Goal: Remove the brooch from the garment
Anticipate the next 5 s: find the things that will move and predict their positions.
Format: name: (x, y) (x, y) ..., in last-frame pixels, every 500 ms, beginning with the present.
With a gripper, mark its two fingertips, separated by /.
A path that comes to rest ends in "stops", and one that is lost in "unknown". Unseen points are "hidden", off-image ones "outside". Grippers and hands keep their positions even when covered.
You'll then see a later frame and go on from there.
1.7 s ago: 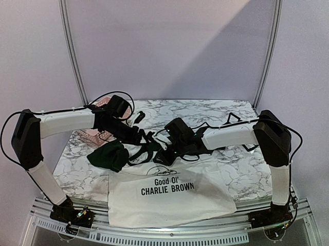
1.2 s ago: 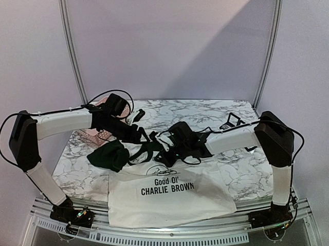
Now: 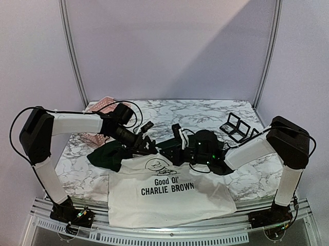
robot's left gripper: (150, 154)/(157, 153) (155, 155)/(157, 155) stops

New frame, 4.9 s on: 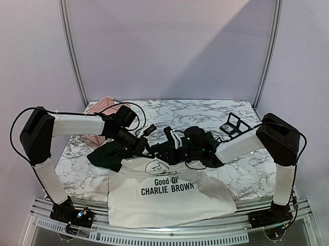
robot's right gripper: (157, 156)/(158, 156) (162, 153)/(163, 153) (162, 153)/(162, 152) (163, 152)/(164, 152) (163, 153)/(164, 153) (163, 154)/(164, 154) (163, 155)/(164, 154) (162, 155)/(162, 155) (159, 158)/(159, 158) (163, 161)/(165, 159) (166, 150)/(169, 147)

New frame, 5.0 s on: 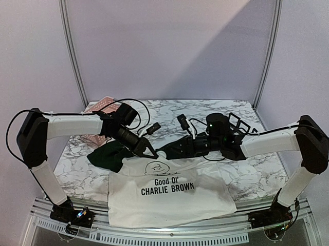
round brooch: (161, 155) (161, 154) (161, 154) (161, 154) (162, 153) (163, 152) (166, 152) (172, 146) (182, 127) (180, 120) (175, 124)
robot's left gripper: (157, 157)/(157, 157) (157, 157)/(158, 157) (157, 157)/(158, 157) (157, 157)/(157, 157) (153, 155)/(157, 157) (151, 158)/(151, 158) (151, 158)/(151, 158) (148, 152)/(153, 155) (150, 115)/(156, 121) (163, 125)/(163, 134) (168, 131)/(167, 136)
robot's right gripper: (166, 150)/(169, 147) (163, 153)/(165, 152) (163, 154)/(164, 154) (163, 154)/(163, 154) (164, 152)/(165, 151) (165, 151)/(165, 151) (167, 150)/(167, 150) (174, 147)/(174, 147) (186, 126)/(187, 126) (185, 118)/(185, 118) (179, 124)/(179, 123)

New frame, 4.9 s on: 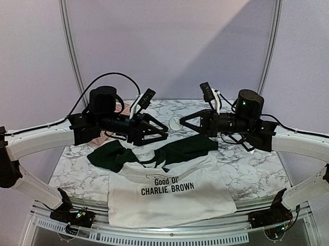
round brooch: (176, 124) (174, 127) (172, 129) (171, 131) stops
robot's right gripper: (181, 122)/(181, 122) (178, 125)/(178, 125) (175, 128)/(175, 128) (175, 129)/(175, 129) (174, 133)/(175, 130) (174, 134)/(174, 131) (171, 136)/(172, 134) (170, 135)/(171, 134) (170, 133)/(170, 132) stops

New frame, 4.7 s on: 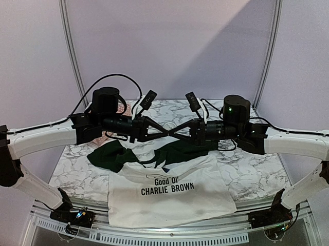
round brooch: (170, 129) (169, 129) (168, 129) (169, 129) (170, 129) (172, 129) (173, 128) (171, 128) (171, 131) (173, 135) (173, 138)
robot's left gripper: (168, 133)/(168, 134) (167, 132)/(167, 132) (166, 134)/(167, 134) (167, 134)/(167, 134) (168, 133)/(168, 134) (169, 133)/(170, 133) (170, 132)/(171, 133) (168, 131)/(169, 131) (168, 134)/(168, 134) (170, 140)/(170, 140) (171, 142)/(171, 142)
robot's right gripper: (170, 133)/(170, 132) (170, 130)/(170, 130) (169, 131)/(169, 132) (170, 132)/(170, 132) (171, 131)/(172, 131) (172, 131)/(173, 131) (174, 131)/(175, 131) (181, 121)/(182, 122) (182, 120)/(184, 120) (185, 128)/(186, 128) (179, 133)/(180, 133)

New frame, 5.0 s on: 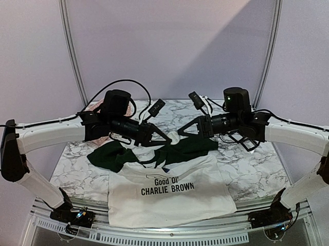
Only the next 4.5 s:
round brooch: (173, 138) (173, 138) (173, 138) (178, 128) hidden hidden hidden hidden (238, 135) (238, 135)
robot's left gripper: (171, 142)/(171, 142) (171, 142)/(171, 142) (170, 142)/(170, 142) (132, 106)/(146, 113) (124, 108)/(141, 110) (125, 109)/(141, 111) (127, 110)/(143, 113) (129, 112)/(145, 115) (130, 112)/(145, 114) (136, 116)/(151, 118)
robot's right gripper: (178, 133)/(179, 133) (176, 136)/(177, 136) (176, 136)/(176, 136) (193, 112)/(193, 112) (229, 124)/(229, 124) (239, 130)/(239, 130) (240, 130)/(240, 130) (238, 131)/(242, 129) (232, 130)/(239, 127) (221, 117)/(231, 117)

